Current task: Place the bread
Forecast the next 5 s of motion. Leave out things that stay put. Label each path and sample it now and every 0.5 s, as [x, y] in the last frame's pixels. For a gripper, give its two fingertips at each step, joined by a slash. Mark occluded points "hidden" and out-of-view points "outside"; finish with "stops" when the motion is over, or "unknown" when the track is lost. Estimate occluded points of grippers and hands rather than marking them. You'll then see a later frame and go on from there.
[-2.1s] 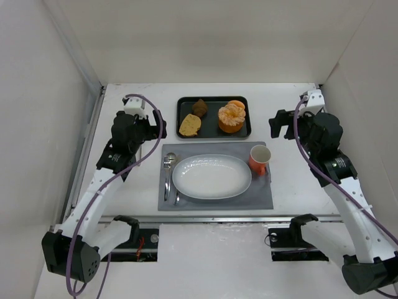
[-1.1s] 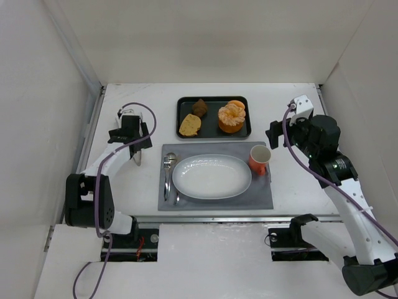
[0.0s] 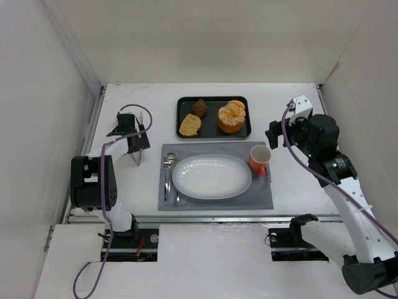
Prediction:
metal tongs: [133, 138] [133, 138] [133, 138] [133, 138] [132, 138] [132, 140] [136, 129] [151, 124] [166, 115] [189, 114] [203, 116]
robot's left gripper: [126, 152]/[145, 147] [127, 153]/[145, 148] [128, 154]/[145, 149] [127, 154]/[144, 149] [130, 152]/[141, 149] [134, 151]/[138, 150] [136, 139]/[141, 138] [148, 128]/[154, 127] [157, 124]/[165, 124] [179, 120]/[186, 121] [193, 124]/[200, 126]

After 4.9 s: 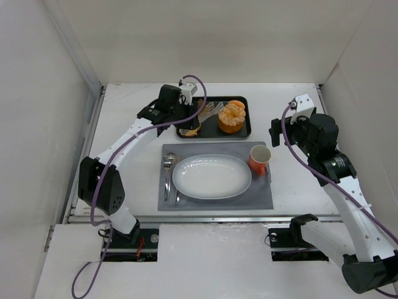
metal tongs: [203, 116] [206, 115] [209, 116] [210, 116] [211, 116] [209, 115] [202, 125] [195, 150] [193, 164] [193, 169] [190, 169]
large round orange bread: [231, 118] [231, 118] [231, 118] [231, 118] [232, 118] [230, 117] [229, 124] [223, 148] [219, 164] [218, 170] [216, 171]
robot's left gripper: [192, 123]/[199, 124] [195, 122]/[202, 123] [197, 121]/[205, 124] [198, 123]/[205, 125] [203, 123]/[207, 125] [200, 123]/[204, 124] [194, 130]/[199, 132] [178, 163]/[183, 166] [180, 178]/[185, 180] [179, 177]/[187, 181] [176, 176]/[184, 179]

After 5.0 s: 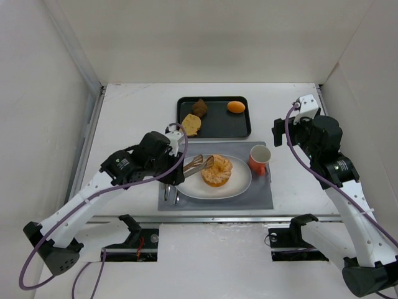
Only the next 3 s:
metal tongs: [190, 169] [178, 157] [151, 133] [134, 127] [136, 140] stops
robot's left gripper: [176, 176]/[184, 179] [168, 166]/[175, 168] [146, 141]/[153, 140] [133, 141]/[139, 140] [133, 150]/[143, 149] [126, 148]/[148, 146] [132, 118]/[157, 117]

